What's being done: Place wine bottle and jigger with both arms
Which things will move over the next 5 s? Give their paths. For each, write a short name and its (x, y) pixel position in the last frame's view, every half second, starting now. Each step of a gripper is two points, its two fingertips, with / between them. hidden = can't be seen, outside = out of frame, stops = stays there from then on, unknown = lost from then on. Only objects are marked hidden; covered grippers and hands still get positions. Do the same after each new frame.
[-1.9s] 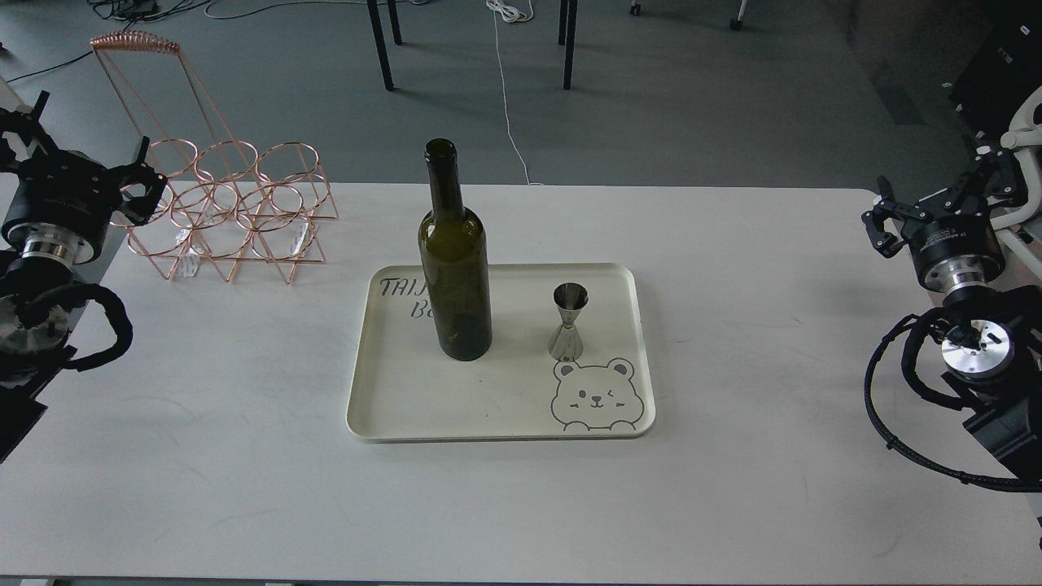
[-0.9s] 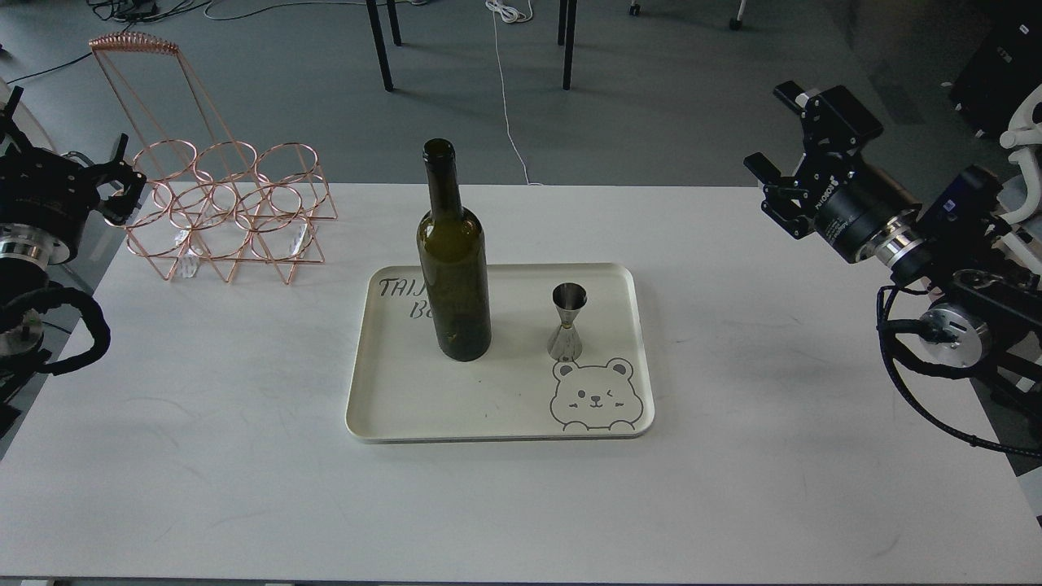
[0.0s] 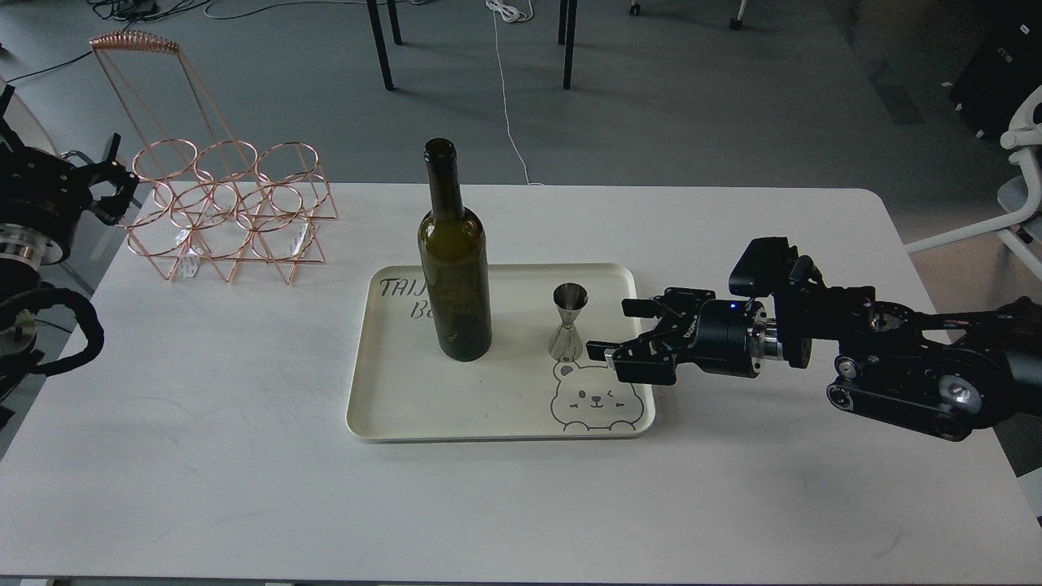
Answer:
steel jigger: (567, 322) (567, 322) (568, 321) (567, 311) (609, 259) (687, 249) (774, 288) (801, 309) stops
robot's left gripper: (19, 100)/(115, 140) (17, 102)/(113, 141) (20, 101)/(116, 141) (19, 101)/(115, 140) (11, 97)/(108, 137) (14, 93)/(112, 134) (20, 93)/(116, 135) (18, 92)/(115, 134) (19, 89)/(116, 131) (17, 88)/(114, 130) (35, 76)/(128, 127)
robot's right gripper: (591, 350)/(624, 313) (566, 333)/(591, 303) (556, 321)/(565, 309) (566, 314)/(568, 311) (586, 262)/(589, 258) (696, 248)/(699, 246) (785, 285)/(790, 283) (784, 312)/(809, 304) (797, 314)/(834, 303) (846, 267)/(890, 253) outside/(914, 3)

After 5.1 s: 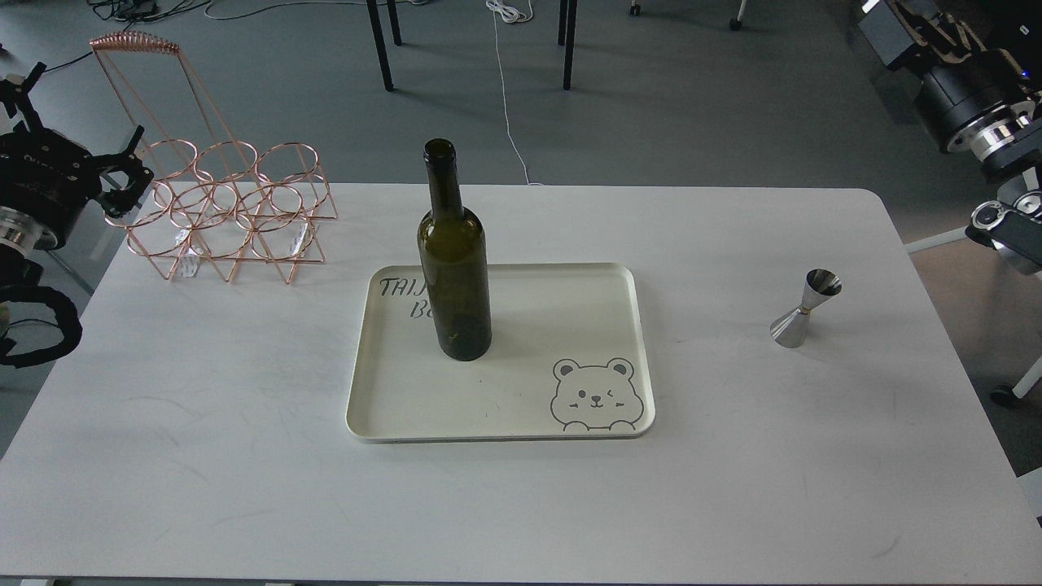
dark green wine bottle: (454, 262) (454, 262) (454, 262) (454, 262) (454, 262) (454, 262) (455, 262) (456, 262) (429, 214) (293, 113) (263, 101)
robot's left gripper: (60, 75)/(146, 131) (102, 11)/(168, 98) (300, 100)/(289, 143) (431, 210)/(387, 165) (470, 200)/(424, 159) (477, 208)/(438, 177) (473, 199)/(444, 176) (464, 194)/(451, 183) (423, 141)/(415, 134) (268, 6)/(262, 2) (215, 12)/(208, 9)
robot's right gripper: outside outside/(910, 8) outside/(964, 32) outside/(971, 58) outside/(969, 58) outside/(969, 59) outside/(980, 75) outside/(979, 76) outside/(986, 75) outside/(993, 71) outside/(1017, 77)

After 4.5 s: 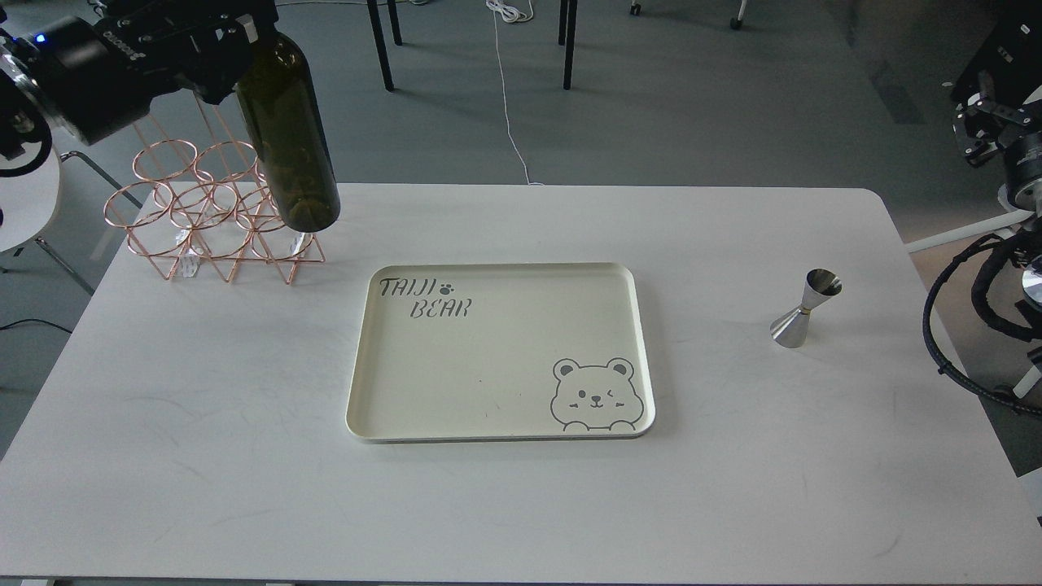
dark green wine bottle: (280, 104) (262, 101) (243, 98) (230, 94) (240, 118) (251, 140) (259, 156) (262, 159) (257, 180) stops
robot's left gripper: outside (216, 14)/(209, 12) outside outside (222, 34)/(216, 32) (247, 68)/(241, 66) (253, 86)/(238, 80) (264, 93)/(235, 83) (270, 97)/(222, 81) outside/(133, 11) outside
robot's right gripper: outside/(994, 71) outside/(1017, 77) outside/(1009, 78) outside/(1010, 78) outside/(1009, 78) outside/(1010, 79) outside/(1007, 80) outside/(1010, 80) outside/(1008, 81) outside/(1010, 80) outside/(1017, 73)

